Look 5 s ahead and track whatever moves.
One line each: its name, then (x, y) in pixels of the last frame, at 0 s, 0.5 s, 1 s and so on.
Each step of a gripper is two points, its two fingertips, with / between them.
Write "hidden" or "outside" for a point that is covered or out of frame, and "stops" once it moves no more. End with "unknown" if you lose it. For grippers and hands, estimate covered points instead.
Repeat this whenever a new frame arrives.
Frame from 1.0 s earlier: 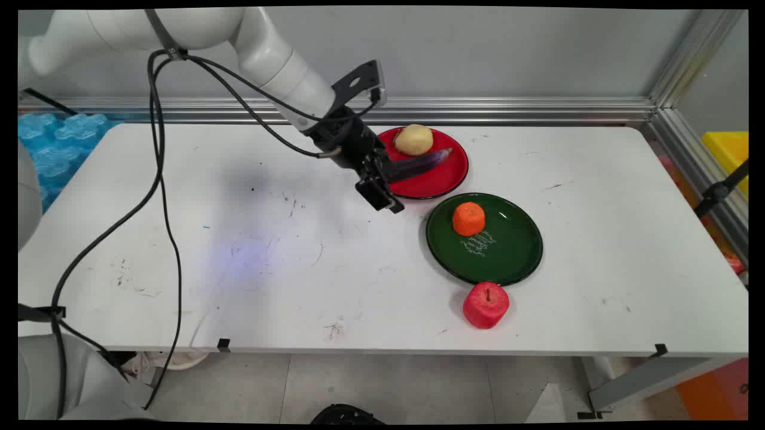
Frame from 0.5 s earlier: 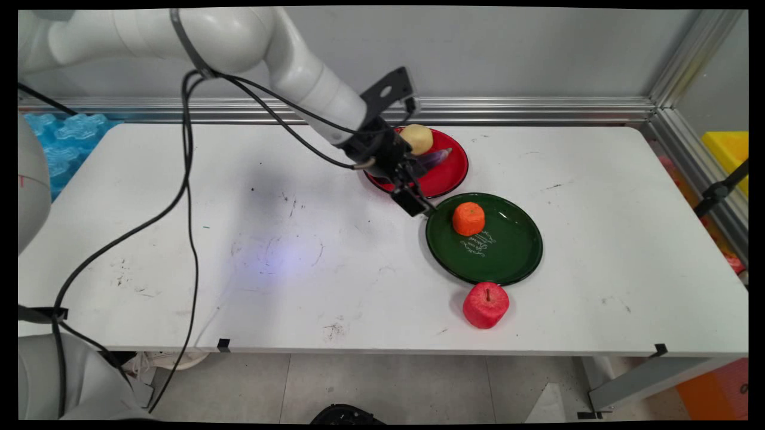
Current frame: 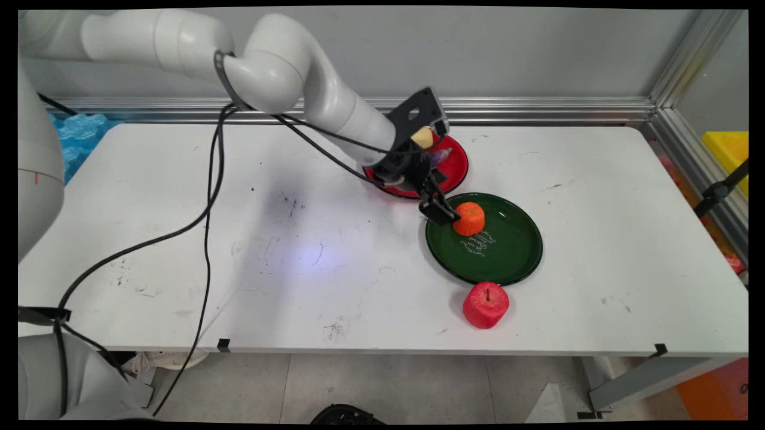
orange fruit: (469, 219) (469, 219) (469, 219) (469, 216) (472, 207) (474, 199) (468, 187) (449, 170) (432, 159) (423, 162) (425, 169)
robot gripper: (453, 222)/(460, 216) (460, 230)/(466, 222) (466, 231)/(469, 220) (470, 227)/(471, 215) (471, 215)/(473, 203) (472, 204)/(475, 192) (465, 190)/(468, 178) (446, 173)/(448, 161) (429, 161)/(432, 149) (419, 163)/(423, 152) (422, 172)/(425, 160)

